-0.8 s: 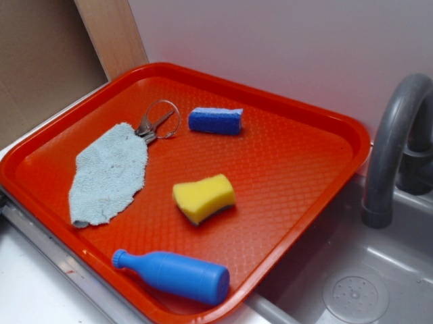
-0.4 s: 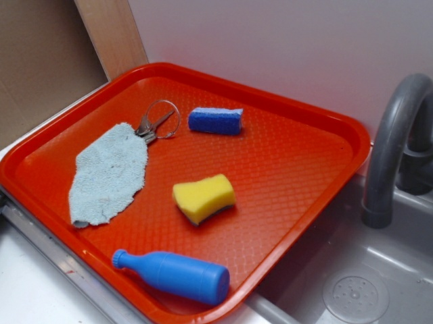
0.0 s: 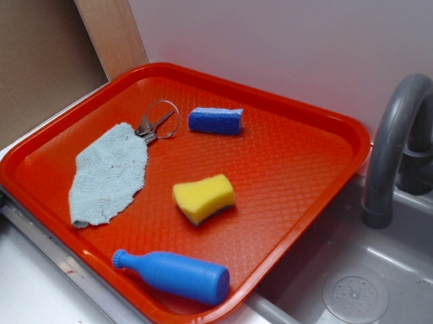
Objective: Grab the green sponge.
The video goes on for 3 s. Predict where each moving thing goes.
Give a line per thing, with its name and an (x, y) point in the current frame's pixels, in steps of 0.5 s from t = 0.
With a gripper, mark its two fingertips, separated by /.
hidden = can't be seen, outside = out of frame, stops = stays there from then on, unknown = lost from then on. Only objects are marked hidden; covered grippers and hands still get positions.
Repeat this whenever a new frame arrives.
yellow sponge with dark green scouring pad: (204, 199) (204, 199) (204, 199) (204, 199) (197, 197) (188, 194) (179, 191)
black robot gripper: outside (48, 97)/(27, 28) (111, 136)/(96, 63) (179, 198)/(170, 123) (188, 217)/(178, 147) (184, 222)/(170, 160) (180, 228)/(162, 173)

